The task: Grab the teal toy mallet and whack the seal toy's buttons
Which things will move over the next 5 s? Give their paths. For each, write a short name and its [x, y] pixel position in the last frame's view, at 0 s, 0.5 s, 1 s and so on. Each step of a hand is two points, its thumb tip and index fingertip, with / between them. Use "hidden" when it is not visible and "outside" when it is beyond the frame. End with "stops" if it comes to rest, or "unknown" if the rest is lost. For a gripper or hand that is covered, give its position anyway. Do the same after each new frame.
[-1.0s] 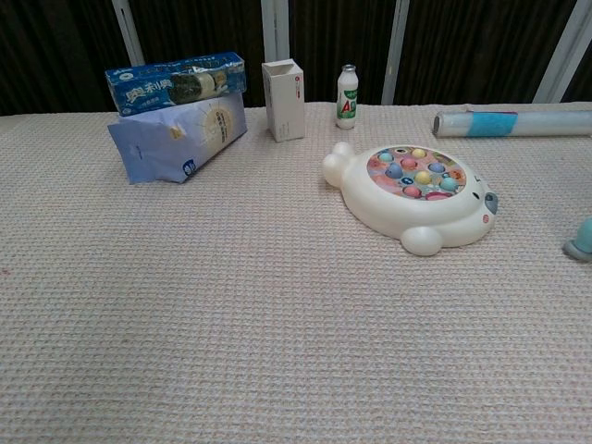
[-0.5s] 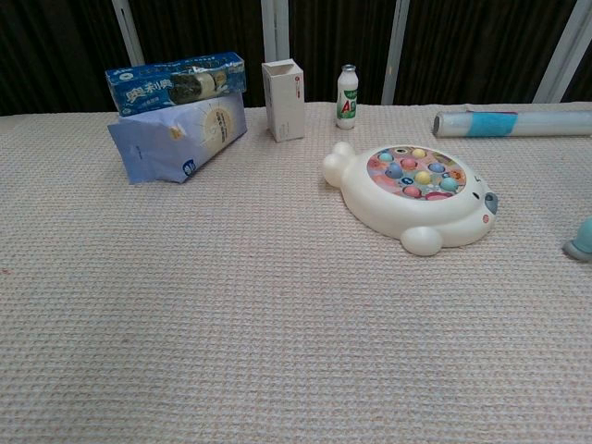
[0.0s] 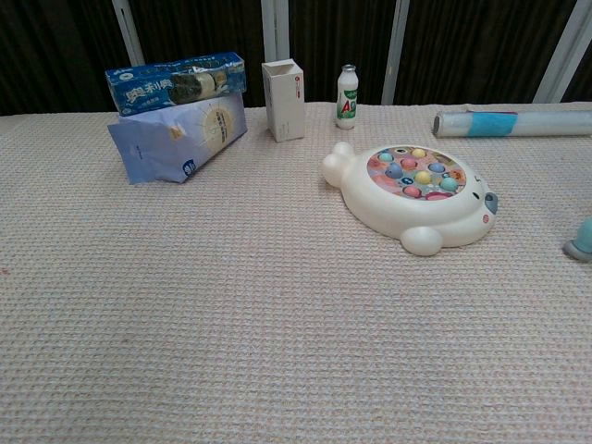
teal toy mallet: [586, 241] [586, 241] [586, 241] [586, 241] [586, 241] [587, 242] [588, 233] [583, 184] [535, 125] [492, 145] [477, 155]
right robot hand: outside outside [590, 248]/[585, 216] [590, 246]/[584, 221] outside outside outside outside [536, 134]/[531, 142] [493, 151]/[489, 143] [478, 160]/[475, 146]

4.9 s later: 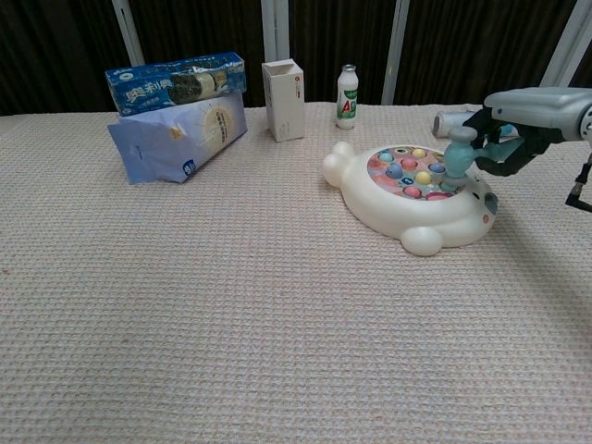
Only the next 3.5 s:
teal toy mallet: [477, 156] [476, 151] [478, 153] [510, 158] [547, 176] [559, 201] [566, 213] [569, 217]
right robot hand: [478, 161]/[475, 148] [478, 156]/[475, 142] [479, 157]/[476, 144] [510, 164]/[509, 151] [549, 184]/[550, 171] [565, 210]/[567, 195] [572, 223]/[569, 201] [575, 228]/[563, 200]

